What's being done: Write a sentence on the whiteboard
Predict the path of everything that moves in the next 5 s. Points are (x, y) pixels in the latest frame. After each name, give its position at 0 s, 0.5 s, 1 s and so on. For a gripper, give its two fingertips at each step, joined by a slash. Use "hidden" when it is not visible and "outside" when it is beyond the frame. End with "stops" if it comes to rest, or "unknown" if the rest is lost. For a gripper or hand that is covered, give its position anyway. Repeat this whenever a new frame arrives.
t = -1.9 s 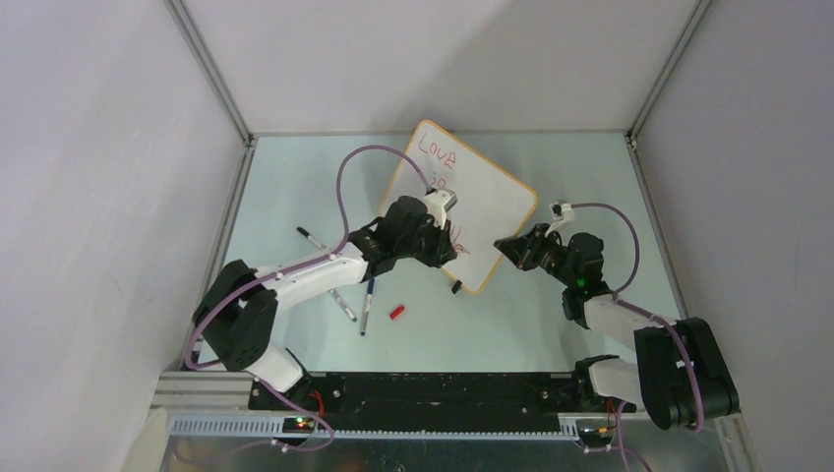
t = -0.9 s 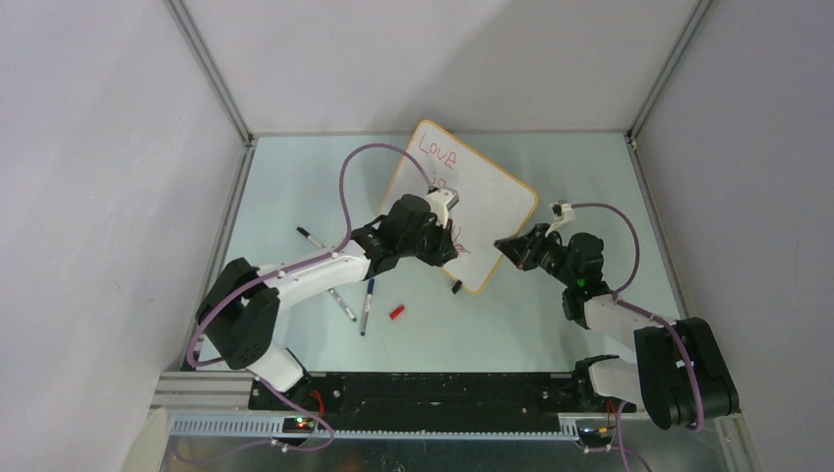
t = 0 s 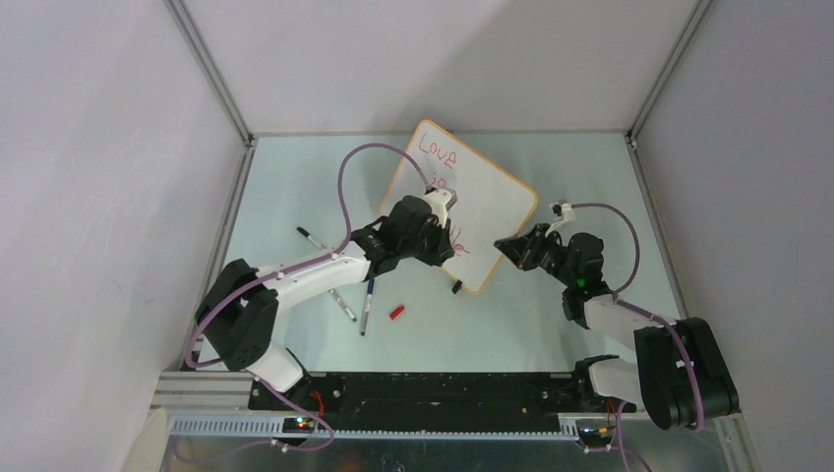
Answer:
robot's left gripper: (450, 250)/(451, 251) (450, 251)/(452, 252) (449, 255)/(450, 255) (453, 257)/(454, 258) (453, 258)/(455, 258) (448, 260)/(450, 261) (446, 256)/(448, 257) (457, 251)/(458, 252) (459, 254)/(460, 255) (447, 270)/(448, 271) (451, 262)/(452, 263)

